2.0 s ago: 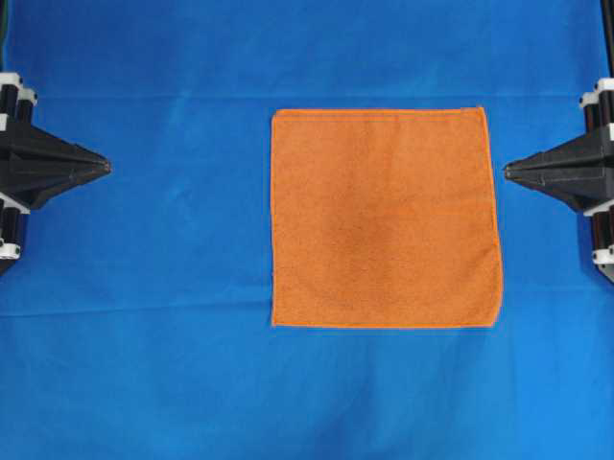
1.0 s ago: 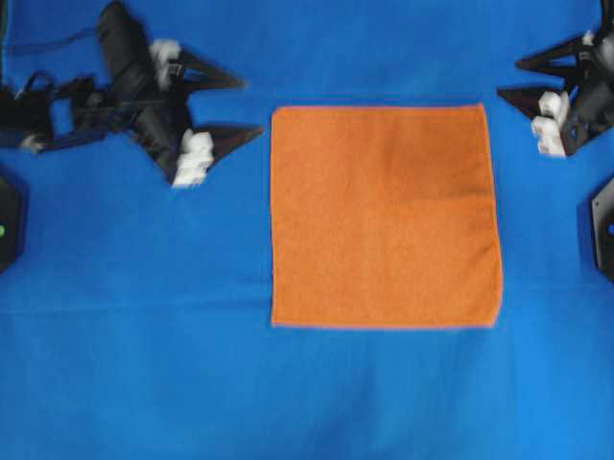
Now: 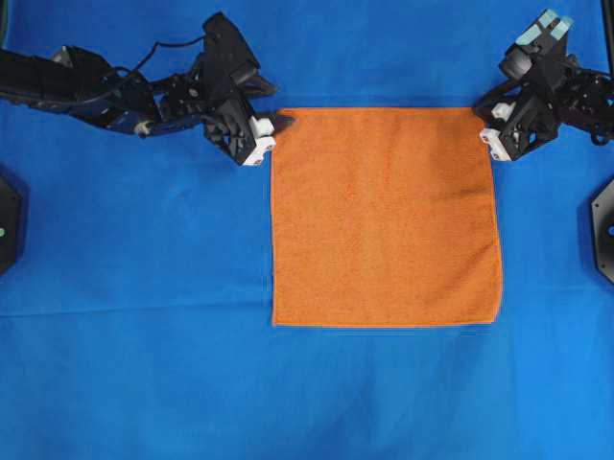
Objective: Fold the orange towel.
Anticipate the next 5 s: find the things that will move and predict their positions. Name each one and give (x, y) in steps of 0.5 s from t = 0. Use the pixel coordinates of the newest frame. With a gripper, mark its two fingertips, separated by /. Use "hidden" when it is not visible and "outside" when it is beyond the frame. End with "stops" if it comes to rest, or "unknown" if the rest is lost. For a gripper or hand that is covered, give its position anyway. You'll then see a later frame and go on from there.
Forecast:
orange towel: (386, 218) (387, 213) (388, 211) (388, 215) (389, 227) (389, 243) (389, 260) stops
robot's left gripper: (277, 93)/(295, 123) (284, 111)/(285, 115) (287, 98)/(288, 102) (288, 99)/(290, 102) (284, 180)/(284, 184) (285, 259)/(284, 263) (283, 281)/(282, 286) (280, 276)/(276, 294) (290, 254)/(281, 300) (289, 178)/(290, 224) (279, 174)/(282, 216)
robot's right gripper: (471, 114)/(494, 91) (478, 107)/(489, 96) (485, 95)/(496, 83) (489, 103)/(500, 92) (491, 177)/(498, 164) (499, 274)/(502, 259) (503, 306)/(504, 290) (498, 309)/(500, 293) (494, 322)/(498, 275) (481, 237)/(495, 191) (478, 226)/(494, 182)

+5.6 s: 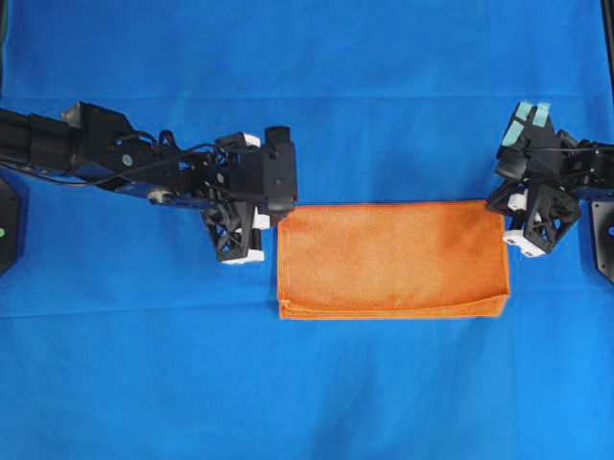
orange towel: (392, 261) (391, 255) (387, 241) (384, 189) (395, 179) (385, 156) (399, 149) (424, 149) (393, 168) (379, 170) (359, 167)
robot's left gripper: (283, 204)/(283, 216) (283, 210)/(283, 214) (275, 196)/(275, 201) (259, 182)/(259, 188) (296, 229)/(295, 234) (376, 265)/(375, 271) (414, 271)/(412, 276) (453, 279)/(451, 284) (384, 278)/(383, 283) (343, 281)/(341, 286) (316, 257)/(303, 308)
robot's right gripper: (491, 214)/(497, 197) (490, 212)/(496, 197) (493, 198)/(497, 181) (501, 177)/(506, 158) (475, 94)/(484, 78) (404, 26)/(414, 8) (379, 12)/outside (421, 27)/(431, 9) (375, 45)/(384, 29) (348, 54)/(356, 38) (338, 69)/(363, 20)

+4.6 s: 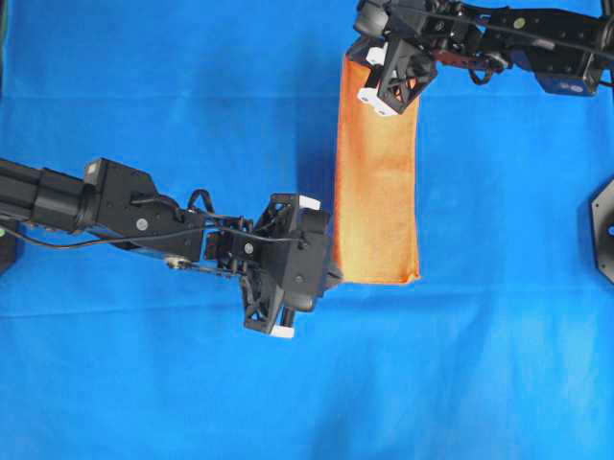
orange towel: (377, 171) (356, 166) (356, 166) (356, 166) (356, 166) (356, 166) (356, 166) (356, 166) (358, 165) stops
robot's left gripper: (341, 281)/(339, 286) (314, 253)/(301, 305) (313, 245)/(299, 300) (268, 181)/(263, 240) (207, 141)/(209, 199) (246, 126)/(251, 183) (295, 66)/(311, 113) (306, 45)/(326, 86) (322, 74)/(324, 78) (321, 74)/(322, 78) (315, 59)/(316, 63)
robot's right gripper: (347, 56)/(355, 39) (337, 70)/(363, 21) (346, 78)/(370, 26) (420, 138)/(437, 76) (473, 167)/(488, 107) (449, 137)/(471, 83) (420, 92)/(450, 49) (398, 86)/(428, 48) (406, 79)/(417, 65) (406, 80)/(416, 67) (407, 63)/(418, 49)

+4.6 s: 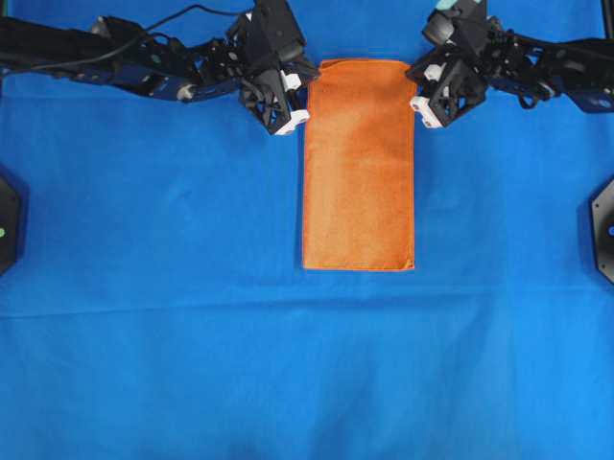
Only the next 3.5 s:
orange towel: (359, 164) (359, 160) (359, 187) (359, 207) (359, 213) stops
robot's left gripper: (320, 69)/(321, 73) (314, 62)/(316, 66) (311, 117)/(312, 122) (312, 205)/(312, 210) (311, 235)/(311, 240) (309, 221)/(307, 258) (279, 200)/(275, 249) (177, 173)/(172, 229)
robot's right gripper: (405, 77)/(416, 63) (406, 65)/(417, 50) (409, 122)/(418, 106) (418, 206)/(423, 188) (416, 238)/(421, 221) (403, 264)/(416, 213) (421, 258)/(427, 203) (494, 211)/(497, 146)

